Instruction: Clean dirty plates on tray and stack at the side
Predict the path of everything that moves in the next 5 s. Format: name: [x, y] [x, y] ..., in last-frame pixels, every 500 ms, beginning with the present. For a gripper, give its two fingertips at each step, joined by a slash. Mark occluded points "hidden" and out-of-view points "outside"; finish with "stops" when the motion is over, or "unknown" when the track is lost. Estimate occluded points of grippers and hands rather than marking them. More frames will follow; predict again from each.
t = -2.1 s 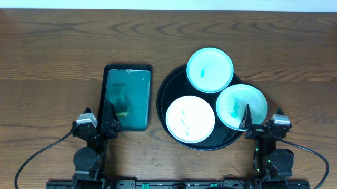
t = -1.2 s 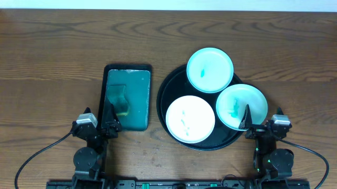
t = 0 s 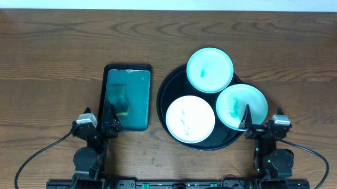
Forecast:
white plate: [190, 119] [190, 119] [190, 119] [190, 119] [190, 119] [189, 118] [186, 114] stops
robot's left gripper: [90, 109]/[111, 105] [95, 106]/[116, 105] [94, 104]/[118, 100] [104, 112]/[126, 107] [106, 111]/[128, 107] [107, 100]/[129, 96] [116, 98]/[133, 95] [120, 102]/[124, 100] [117, 107]/[130, 103] [113, 107]/[127, 103] [113, 102]/[126, 97]
robot's right gripper: [248, 105]/[277, 108] [240, 105]/[267, 101] [238, 90]/[267, 88] [221, 97]/[236, 98] [209, 119]/[218, 120] [210, 120]/[210, 120] [207, 114]/[207, 114] stops

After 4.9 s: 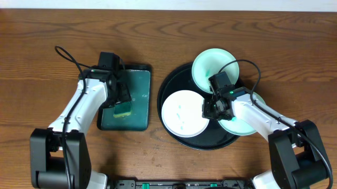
mint green plate: [240, 112] [240, 112] [240, 112] [240, 112] [240, 114] [239, 116] [239, 117] [238, 118] [237, 120] stops
mint green plate: [215, 71] [215, 71] [215, 71] [216, 71] [217, 72] [220, 73] [221, 73] [221, 74] [223, 75] stops
green and yellow sponge: [122, 102] [122, 102] [122, 98] [139, 97] [169, 104] [177, 107] [185, 111] [183, 114] [176, 106] [188, 104] [191, 112]
robot's left gripper: [111, 101]/[126, 97] [121, 104]/[123, 103] [120, 96]/[122, 96] [130, 99]/[131, 98] [182, 108]/[184, 108] [168, 108]/[169, 108] [192, 109]/[193, 110] [178, 121]/[179, 121] [162, 106]/[163, 106] [193, 106]/[194, 106] [194, 119]/[195, 119]

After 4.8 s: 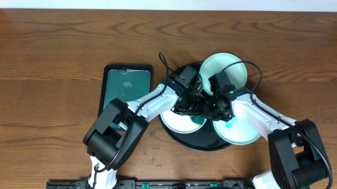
white plate: [183, 110] [183, 109] [182, 108] [182, 108] [182, 108] [182, 109] [182, 109] [182, 109] [171, 93] [140, 71] [119, 69]
green and yellow sponge: [197, 111] [182, 113] hidden hidden [184, 102] [171, 106] [153, 106] [136, 106] [125, 106] stops
robot's left gripper: [200, 114]/[201, 114] [180, 118]/[181, 118] [161, 102]/[162, 102] [171, 87]/[172, 87] [186, 107]/[187, 107] [163, 106]/[164, 107] [136, 85]/[137, 85] [118, 100]/[130, 97] [104, 95]/[126, 89] [97, 97]/[121, 92] [97, 97]/[121, 92]
robot's right gripper: [205, 115]/[205, 115] [205, 115]/[205, 115] [203, 115]/[203, 115] [204, 115]/[204, 115] [204, 115]/[204, 115] [204, 115]/[204, 115] [204, 113]/[205, 113] [204, 112]/[204, 112] [201, 87]/[201, 87] [157, 66]/[157, 66] [143, 60]/[143, 60]

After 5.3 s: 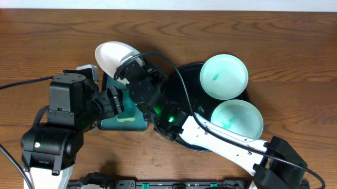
white plate: [120, 63] [122, 59] [124, 54] [125, 53] [126, 53] [146, 66] [223, 66] [270, 77] [276, 97] stops
mint green plate: [237, 123] [237, 123] [237, 123] [237, 123] [237, 123] [237, 123] [237, 123] [237, 123] [237, 123] [233, 122] [223, 119]
robot's right gripper: [143, 56]/[143, 56] [146, 53]/[146, 53] [146, 51]/[146, 51] [146, 50]/[146, 50] [146, 50]/[146, 50] [172, 60]/[172, 60] [250, 62]/[250, 62] [300, 108]/[300, 108] [283, 104]/[287, 111] [250, 117]/[259, 122] [246, 123]/[246, 123]

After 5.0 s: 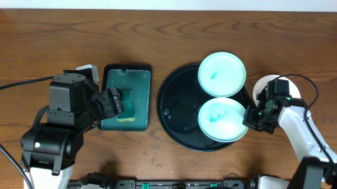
mint green plate: [223, 119] [200, 109] [193, 110] [193, 112] [189, 117] stops
mint green plate: [222, 75] [219, 72] [219, 72] [218, 72] [215, 71] stops
green and yellow sponge: [125, 106] [125, 106] [125, 106] [125, 106] [125, 106] [125, 106] [125, 106] [125, 105] [123, 102] [131, 101] [161, 104]
robot's left gripper: [97, 97]/[121, 92] [97, 97]/[121, 92] [97, 91]/[121, 86] [97, 92]/[121, 86] [100, 102]/[123, 96] [111, 104]/[129, 101] [121, 105]/[130, 103] [125, 107]/[126, 107] [120, 100]/[122, 99] [123, 101]/[124, 100] [168, 101]/[169, 101]
robot's right gripper: [246, 123]/[246, 123] [220, 107]/[220, 107] [212, 111]/[217, 110] [211, 122]/[215, 123] [211, 115]/[211, 115] [214, 114]/[221, 113] [214, 109]/[221, 108] [214, 110]/[221, 109] [217, 108]/[224, 108] [209, 112]/[215, 112] [210, 114]/[210, 114]

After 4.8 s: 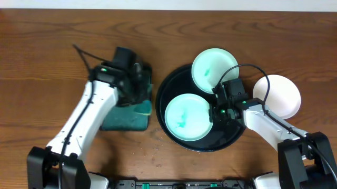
green and yellow sponge: [143, 100] [189, 111] [186, 111] [184, 111] [188, 125] [172, 113] [190, 111] [181, 118] [168, 120] [148, 114] [128, 108]
robot's left gripper: [144, 98]/[145, 98] [189, 110]/[190, 110] [167, 113]/[168, 113] [190, 109]/[191, 109] [186, 126]/[187, 126] [160, 113]/[161, 113] [195, 111]/[196, 111] [190, 127]/[191, 128] [158, 113]/[159, 113] [114, 94]/[115, 93] [113, 101]/[127, 97]

